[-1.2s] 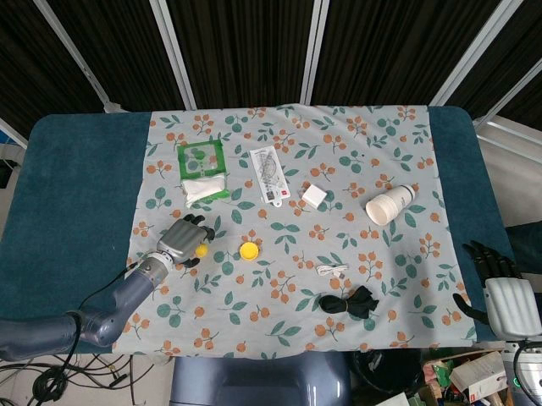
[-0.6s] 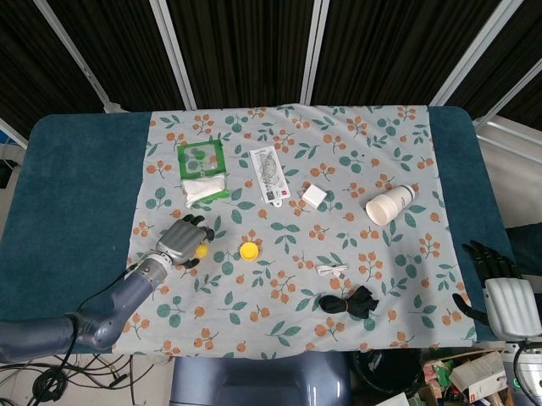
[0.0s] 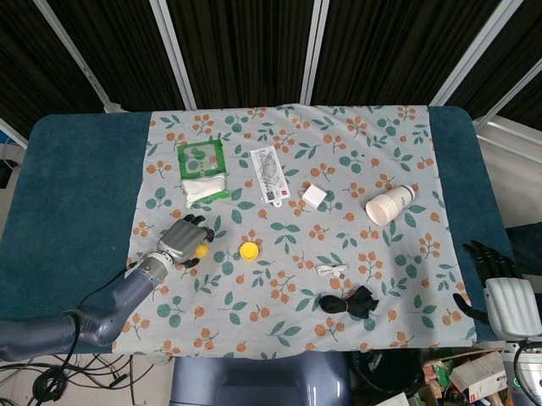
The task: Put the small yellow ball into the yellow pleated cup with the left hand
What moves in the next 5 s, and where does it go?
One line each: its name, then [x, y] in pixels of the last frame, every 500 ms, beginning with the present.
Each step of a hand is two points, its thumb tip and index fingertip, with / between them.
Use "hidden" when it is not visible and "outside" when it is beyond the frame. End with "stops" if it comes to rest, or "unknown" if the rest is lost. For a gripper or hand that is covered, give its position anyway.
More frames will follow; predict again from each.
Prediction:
small yellow ball: [201, 250] [199, 252] [198, 253] [215, 249] [238, 244] [249, 252] stops
left robot hand: [199, 260]/[211, 241] [199, 260]/[209, 245] [200, 261]/[206, 247] [217, 257]/[223, 244] [239, 253]/[245, 240] [248, 261]/[255, 248] [247, 261]/[259, 243] [243, 256]/[263, 227] [202, 247]/[218, 206] [110, 243]/[113, 187] [54, 282]/[46, 228]

